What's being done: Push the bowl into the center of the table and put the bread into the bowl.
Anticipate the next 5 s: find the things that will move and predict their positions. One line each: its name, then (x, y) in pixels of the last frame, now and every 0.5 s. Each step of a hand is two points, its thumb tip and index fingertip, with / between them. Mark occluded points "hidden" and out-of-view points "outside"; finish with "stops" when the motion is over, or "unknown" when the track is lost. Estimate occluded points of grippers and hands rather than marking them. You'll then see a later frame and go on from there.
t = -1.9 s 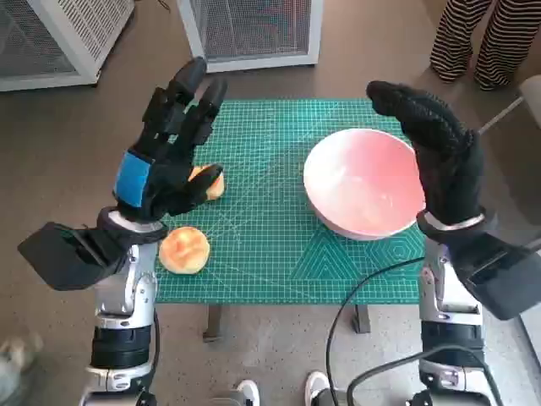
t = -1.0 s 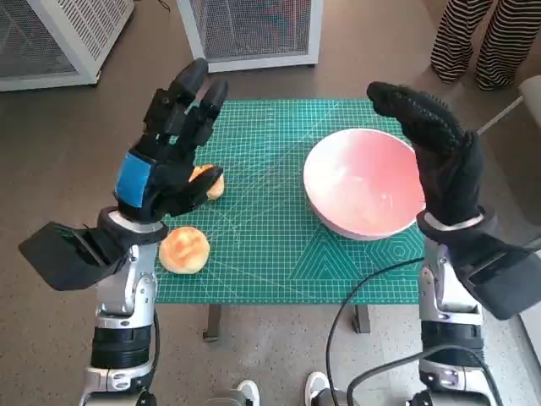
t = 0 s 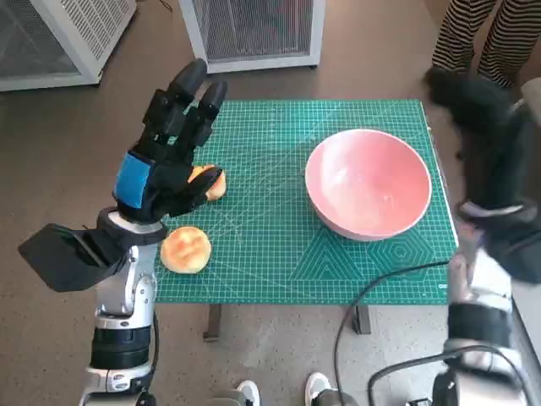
pink bowl: (366, 184) (366, 184) (366, 184) (366, 184) (362, 185) (352, 186) (328, 187) (311, 190) (301, 192) (297, 194) (295, 195)
left robot hand: (220, 170)/(201, 63) (219, 170)/(200, 62) (218, 170)/(199, 62) (217, 169)/(197, 63) (209, 174)/(191, 69) (202, 179)/(184, 77) (197, 184)/(177, 83) (190, 187)/(166, 89) (181, 190)/(156, 94) stops
right robot hand: (526, 110)/(429, 76) (538, 107)/(480, 68) (526, 123)/(475, 100) (513, 138)/(470, 131) (486, 147)/(448, 145) (459, 150)/(424, 150) (440, 141)/(404, 138) (422, 128)/(385, 126) (409, 125)/(372, 124) (405, 123)/(368, 123) (419, 103)/(377, 100)

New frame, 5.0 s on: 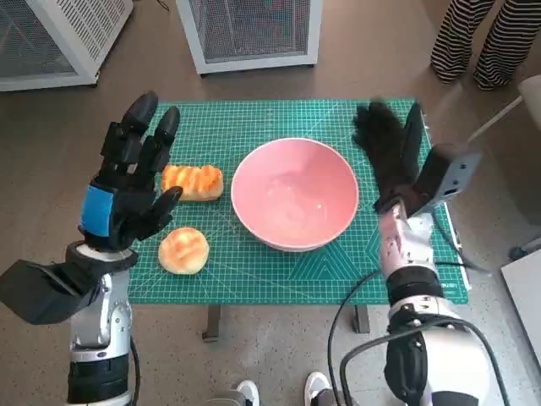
oblong ridged bread: (194, 183) (194, 183) (194, 183) (194, 183) (194, 183) (194, 183) (194, 183) (194, 183) (192, 185) (191, 168) (216, 130)
left robot hand: (179, 190)/(152, 95) (178, 171)/(150, 75) (185, 174)/(168, 80) (195, 186)/(189, 92) (196, 197)/(202, 120) (195, 205)/(205, 144) (190, 210)/(201, 157) (188, 208)/(199, 163) (188, 205)/(197, 166) (187, 187)/(194, 148) (204, 152)/(218, 107)
right robot hand: (416, 105)/(377, 103) (461, 83)/(376, 54) (495, 110)/(388, 68) (502, 122)/(386, 76) (501, 125)/(385, 78) (501, 125)/(384, 79) (502, 124)/(385, 79) (501, 125)/(385, 79) (504, 128)/(386, 82) stops

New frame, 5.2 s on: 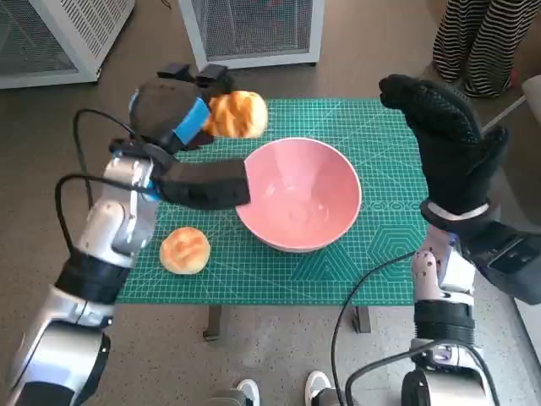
oblong ridged bread: (227, 115) (283, 152) (305, 196) (308, 218) stops
left robot hand: (211, 138)/(228, 90) (264, 172)/(289, 127) (286, 206)/(313, 165) (280, 206)/(315, 152) (251, 201)/(292, 125) (198, 210)/(224, 111) (170, 237)/(197, 149) (172, 255)/(208, 176) (176, 266)/(210, 193) (179, 269)/(207, 206) (181, 268)/(203, 217)
right robot hand: (503, 130)/(384, 82) (498, 131)/(378, 86) (496, 135)/(379, 90) (492, 138)/(378, 92) (489, 139)/(375, 93) (488, 138)/(375, 94) (484, 136)/(372, 95) (485, 132)/(371, 92) (491, 131)/(374, 92) stops

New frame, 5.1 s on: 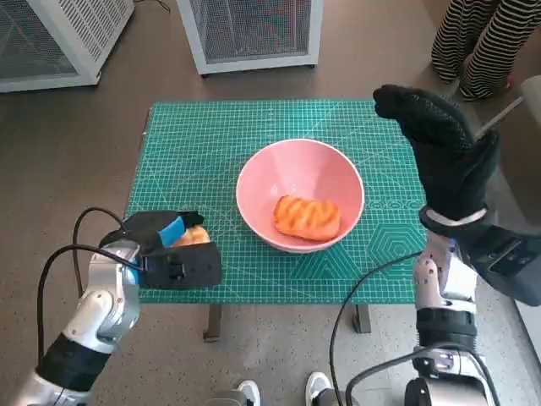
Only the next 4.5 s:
round bread bun: (186, 248) (184, 237) (180, 202) (214, 168) (266, 152) (290, 171) (293, 176) (292, 181) (296, 184) (297, 184)
left robot hand: (182, 268)/(202, 219) (176, 257)/(200, 213) (165, 223)/(195, 177) (196, 191)/(229, 140) (249, 174)/(284, 123) (274, 189)/(310, 148) (279, 193)/(315, 153) (277, 189)/(316, 128) (267, 162)/(273, 69) (240, 126)/(220, 17)
right robot hand: (493, 134)/(378, 92) (491, 133)/(377, 94) (492, 132)/(377, 93) (491, 131)/(376, 92) (491, 132)/(375, 92) (492, 140)/(379, 96) (490, 142)/(381, 97) (486, 141)/(378, 96) (483, 140)/(375, 96) (485, 129)/(373, 86)

